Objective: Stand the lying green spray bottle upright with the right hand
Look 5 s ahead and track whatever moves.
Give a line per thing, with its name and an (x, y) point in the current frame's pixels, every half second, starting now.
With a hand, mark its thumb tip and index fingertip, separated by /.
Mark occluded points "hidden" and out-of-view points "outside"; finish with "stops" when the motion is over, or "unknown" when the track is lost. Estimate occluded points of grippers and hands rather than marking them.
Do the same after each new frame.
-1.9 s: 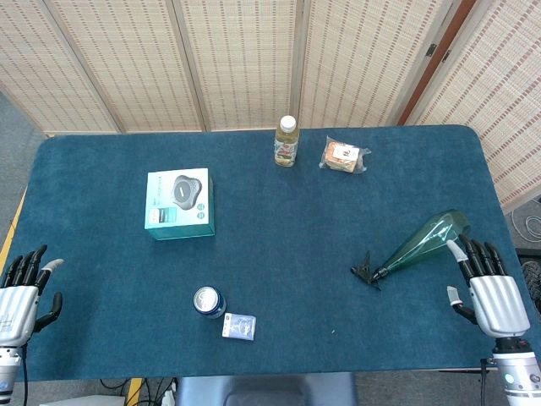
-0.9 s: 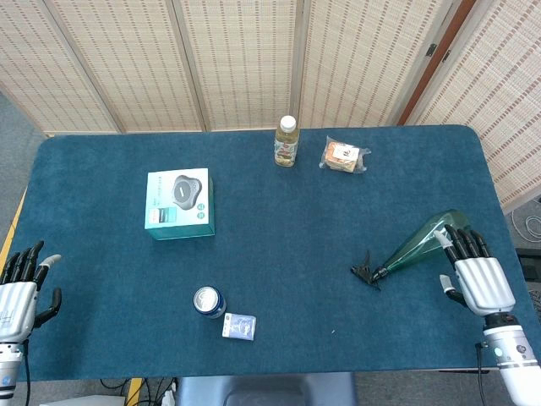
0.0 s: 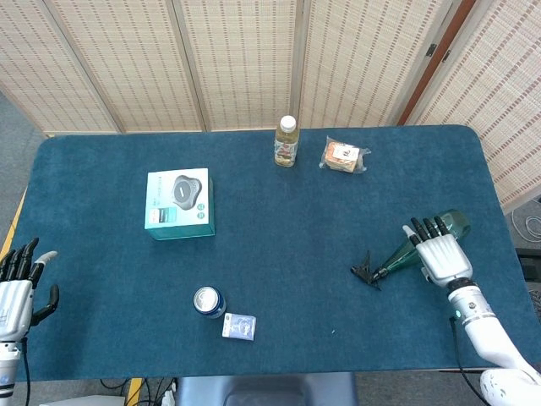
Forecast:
green spray bottle: (420, 244) (420, 244) (420, 244) (420, 244) (420, 244) (427, 253) (427, 256) (425, 249) (426, 241) (420, 230) (407, 230)
left robot hand: (55, 285)/(57, 253) (49, 288)/(49, 255) (46, 292)/(46, 259) (43, 295)/(43, 262) (42, 297)/(42, 265) (43, 299)/(43, 266) (33, 298)/(32, 266) (29, 298)/(27, 267) (28, 298)/(26, 266) (36, 298)/(35, 266) (39, 296)/(39, 265)
right robot hand: (423, 269)/(403, 227) (411, 273)/(388, 233) (402, 277)/(380, 239) (398, 276)/(376, 241) (394, 275)/(376, 245) (391, 271)/(379, 252) (388, 270)/(377, 252) (386, 260)/(376, 243) (386, 252)/(379, 233) (386, 241)/(390, 219) (384, 236)/(383, 215)

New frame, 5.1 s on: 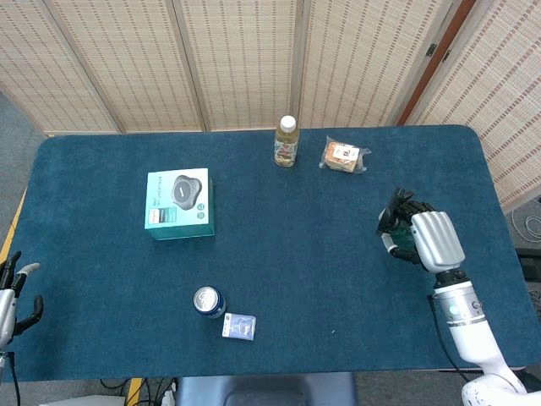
green spray bottle: (404, 230) (399, 235) (400, 235) (398, 236) (396, 237) (395, 239) stops
left robot hand: (39, 296)/(39, 265) (41, 292)/(42, 260) (43, 293)/(44, 262) (43, 296)/(45, 265) (42, 298)/(44, 267) (41, 299)/(44, 268) (41, 299)/(44, 269) (43, 299)/(45, 268) (47, 299)/(49, 267) (53, 294)/(56, 261) (65, 287)/(68, 254)
right robot hand: (384, 235)/(381, 215) (398, 233)/(395, 217) (406, 233)/(402, 218) (405, 231)/(402, 217) (403, 232)/(399, 218) (402, 234)/(398, 221) (402, 235)/(399, 218) (406, 238)/(405, 212) (413, 243)/(417, 213) (424, 254)/(425, 224) (451, 273)/(453, 241)

